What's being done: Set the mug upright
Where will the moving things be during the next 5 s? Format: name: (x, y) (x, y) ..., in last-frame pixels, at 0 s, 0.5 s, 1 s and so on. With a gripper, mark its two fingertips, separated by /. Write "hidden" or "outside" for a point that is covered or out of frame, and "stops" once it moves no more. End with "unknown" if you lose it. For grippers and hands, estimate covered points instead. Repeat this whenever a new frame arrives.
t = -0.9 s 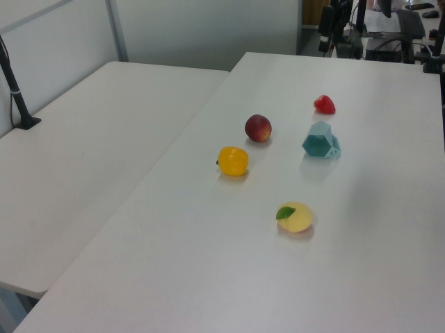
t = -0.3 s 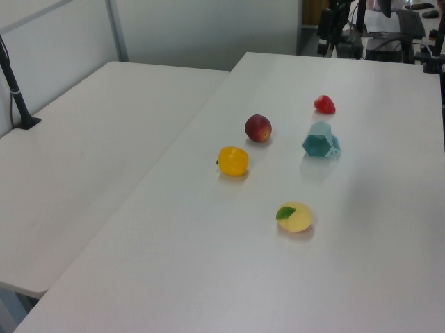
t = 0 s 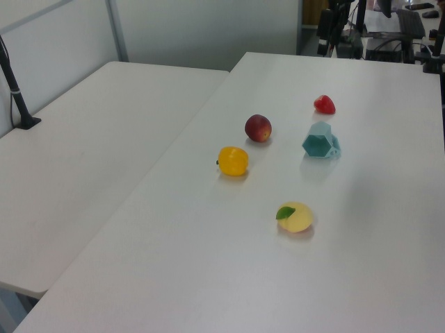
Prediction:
light blue hexagonal mug: (321, 141) (321, 141) (321, 141) (321, 141) (321, 141) (321, 141) (321, 141) (320, 139) (322, 132) (333, 125) (326, 118)
gripper: (333, 45)/(321, 54) (332, 44)/(324, 56) (331, 54)/(330, 69) (326, 72)/(324, 93) (319, 105)/(312, 131) (316, 119)/(310, 146) (322, 120)/(318, 145) (320, 124)/(319, 132) (323, 124)/(323, 126) (331, 119)/(331, 120) (323, 118)/(323, 119)

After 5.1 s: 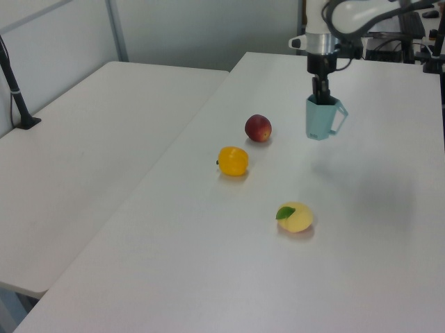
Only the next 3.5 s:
light blue hexagonal mug: (324, 117) (301, 126) (298, 139) stops
gripper: (320, 117)/(320, 118) (296, 124)/(296, 125) (291, 136)/(292, 137) (288, 134)/(293, 141) (287, 97)/(294, 109) (325, 45)/(319, 55) (352, 33)/(345, 41) (338, 40)/(333, 49)

